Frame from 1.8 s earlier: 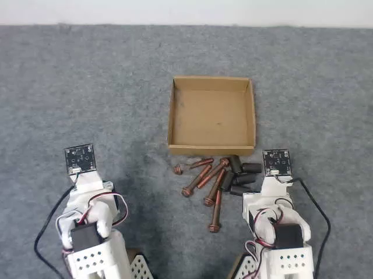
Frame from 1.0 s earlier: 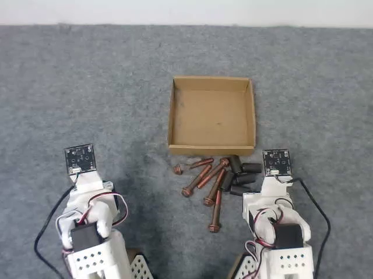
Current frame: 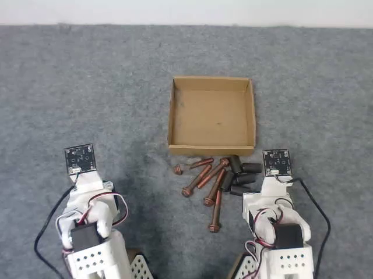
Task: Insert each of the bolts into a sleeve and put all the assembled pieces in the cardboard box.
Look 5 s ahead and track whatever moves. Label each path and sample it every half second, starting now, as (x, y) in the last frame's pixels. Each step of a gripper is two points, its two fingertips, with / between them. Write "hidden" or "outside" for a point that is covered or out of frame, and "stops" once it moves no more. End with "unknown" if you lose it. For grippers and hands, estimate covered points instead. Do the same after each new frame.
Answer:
black sleeve: (252, 168) (252, 168) (252, 168) (252, 168) hidden hidden hidden hidden hidden (251, 159) hidden
left gripper: (89, 165)/(95, 164) (97, 163)/(103, 163) (113, 159)/(119, 160) (121, 152)/(127, 152) (121, 154)/(127, 154) stops
right gripper: (266, 169)/(272, 169) (266, 169)/(272, 169) (266, 169)/(272, 169) (277, 163)/(283, 163) (264, 166)/(270, 164) (250, 169)/(259, 164) (241, 180)/(252, 169) (240, 192)/(250, 175) (240, 189)/(249, 171) (243, 193)/(252, 176) (243, 194)/(252, 177)

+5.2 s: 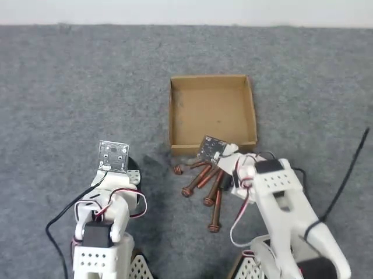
left gripper: (121, 155)/(127, 156) (121, 155)/(127, 156) (121, 155)/(127, 156) (121, 155)/(127, 156) (121, 155)/(127, 156) (122, 154)/(127, 155) (132, 140)/(137, 140) (170, 162)/(181, 166) (192, 192)/(209, 199) (203, 210)/(218, 216) (198, 205)/(206, 209)
right gripper: (242, 192)/(251, 176) (243, 189)/(251, 173) (244, 195)/(252, 183) (245, 193)/(253, 182) (245, 191)/(253, 182) (262, 179)/(271, 173) (271, 174)/(281, 169) (275, 172)/(285, 168) stops

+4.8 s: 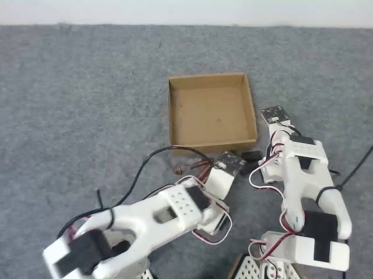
left gripper: (205, 213)/(213, 217) (187, 193)/(195, 197) (168, 173)/(176, 177) (150, 155)/(158, 154) (139, 143)/(147, 142) (139, 141)/(145, 144) (140, 136)/(142, 144) (144, 127)/(146, 137) (144, 124)/(147, 135) (144, 135)/(151, 146) (143, 134)/(152, 138)

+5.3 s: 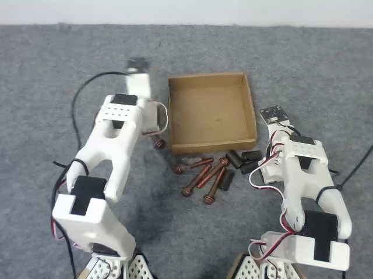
copper bolt: (150, 131) (150, 131) (148, 132) (148, 142) (147, 151) (147, 159) hidden (149, 156) (149, 149) (149, 142) (150, 136)
left gripper: (143, 132)/(153, 130) (143, 131)/(152, 126) (139, 128)/(148, 123) (144, 132)/(153, 132) (148, 136)/(158, 141) (151, 142)/(162, 151) (146, 154)/(158, 160) (142, 157)/(153, 159) (139, 148)/(149, 149) (137, 140)/(146, 138) (136, 133)/(145, 129)

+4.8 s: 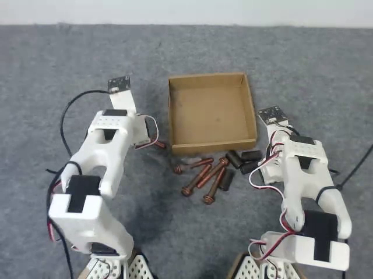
copper bolt: (149, 138) (152, 134) (152, 133) (147, 137) (146, 138) (145, 139) (144, 138) (142, 138) (141, 141) (139, 144) (139, 144)
left gripper: (135, 134)/(144, 132) (138, 130)/(145, 125) (138, 128)/(145, 122) (137, 132)/(145, 126) (137, 132)/(145, 127) (136, 132)/(145, 127) (136, 131)/(144, 126) (135, 130)/(144, 127) (136, 131)/(144, 130) (137, 132)/(145, 133) (137, 132)/(145, 133)
right gripper: (276, 170)/(286, 165) (276, 170)/(286, 165) (276, 170)/(286, 165) (276, 170)/(286, 165) (276, 170)/(286, 165) (276, 170)/(286, 165) (276, 170)/(286, 165) (276, 165)/(285, 160) (275, 141)/(285, 137) (274, 117)/(285, 114) (256, 92)/(267, 89)

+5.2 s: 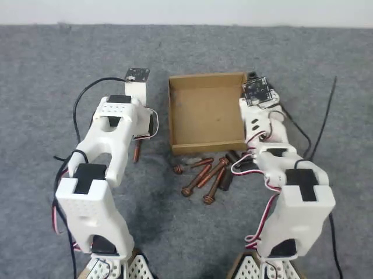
copper bolt: (139, 144) (139, 144) (139, 144) (144, 136) (155, 117) (162, 97) (166, 104) (168, 117) (170, 128) (171, 131) (172, 135)
black sleeve: (252, 79) (233, 88) (218, 116) (216, 128) (212, 132) (201, 138) (194, 146) (188, 154) (183, 161) stops
left gripper: (137, 132)/(145, 133) (137, 132)/(145, 133) (137, 132)/(145, 133) (143, 124)/(151, 126) (153, 106)/(162, 107) (159, 87)/(168, 88) (161, 94)/(171, 94) (164, 108)/(173, 108) (166, 119)/(176, 119) (166, 122)/(176, 123) (167, 126)/(177, 126)
right gripper: (247, 82)/(258, 79) (225, 89)/(238, 87) (211, 116)/(224, 114) (209, 127)/(223, 125) (204, 132)/(218, 129) (194, 138)/(208, 134) (187, 147)/(200, 142) (181, 156)/(194, 151) (177, 163)/(188, 158) stops

